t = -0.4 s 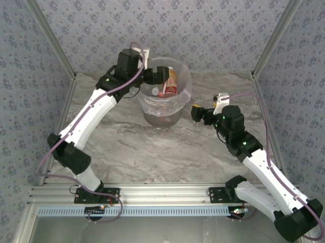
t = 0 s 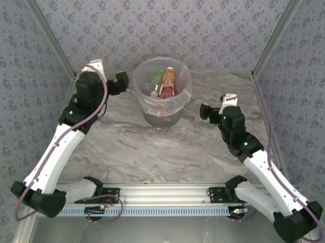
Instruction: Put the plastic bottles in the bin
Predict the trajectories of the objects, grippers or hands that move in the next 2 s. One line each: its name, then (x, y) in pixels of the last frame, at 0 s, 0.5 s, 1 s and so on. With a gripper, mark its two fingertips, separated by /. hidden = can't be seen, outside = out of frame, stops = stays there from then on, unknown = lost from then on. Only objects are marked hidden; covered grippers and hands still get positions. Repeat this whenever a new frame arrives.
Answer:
robot's left gripper: (102, 77)/(123, 73) (73, 111)/(91, 101) (88, 121)/(105, 118) (89, 118)/(106, 115) (87, 118)/(104, 114)
robot's right gripper: (206, 104)/(226, 105) (225, 111)/(245, 116) (228, 124)/(246, 130) (222, 122)/(240, 126) (217, 119)/(234, 120)

